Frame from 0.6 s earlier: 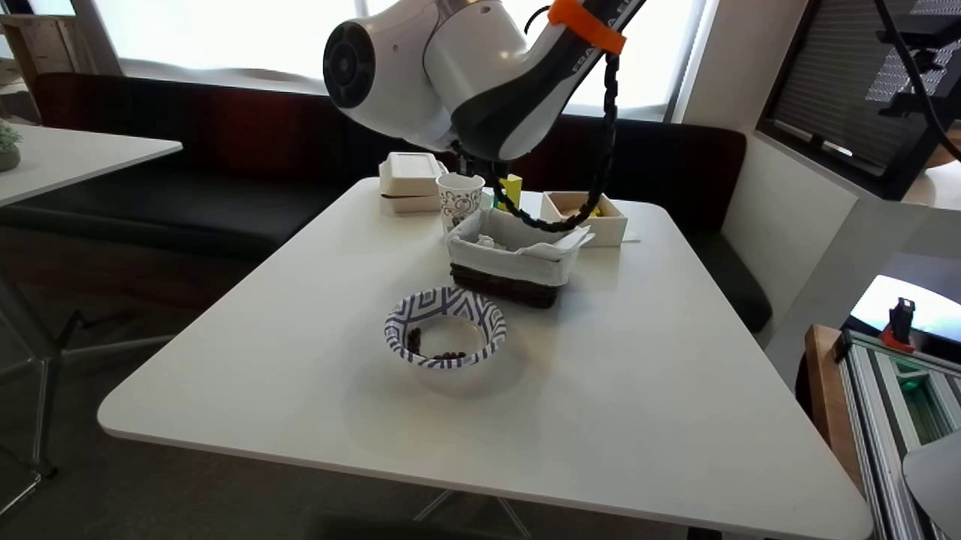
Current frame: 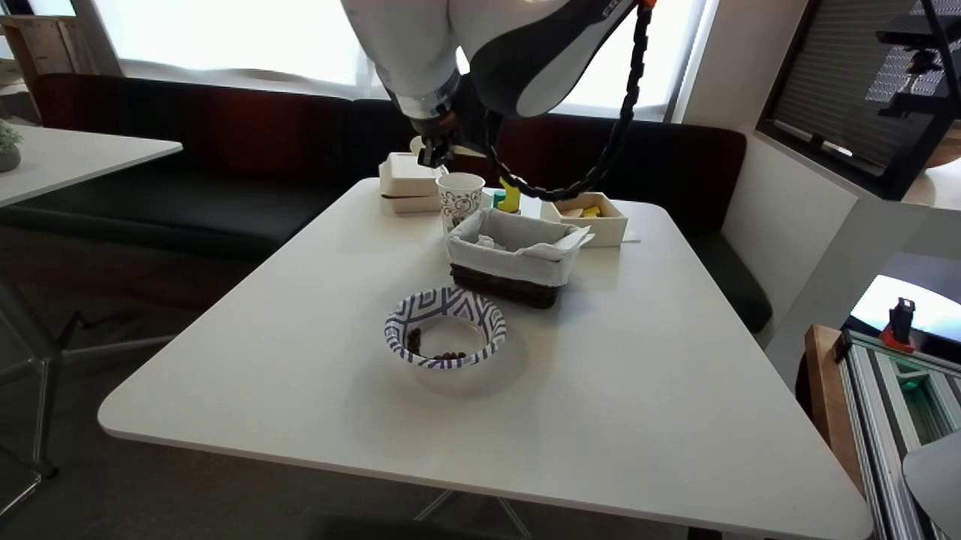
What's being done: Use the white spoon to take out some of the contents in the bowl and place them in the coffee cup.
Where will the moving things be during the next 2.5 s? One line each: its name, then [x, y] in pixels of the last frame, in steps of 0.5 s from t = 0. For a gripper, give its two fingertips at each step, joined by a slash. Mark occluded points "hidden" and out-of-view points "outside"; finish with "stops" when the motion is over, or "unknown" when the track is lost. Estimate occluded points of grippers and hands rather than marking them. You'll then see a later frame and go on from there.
white plastic spoon: [443, 149] [423, 179] [416, 206] [426, 246] [442, 290] [458, 334]
gripper: [449, 145]/[447, 152] [431, 174]/[430, 181] [418, 203]/[417, 210] [444, 302]/[444, 310] [463, 312]/[466, 333] [443, 220]/[437, 258]

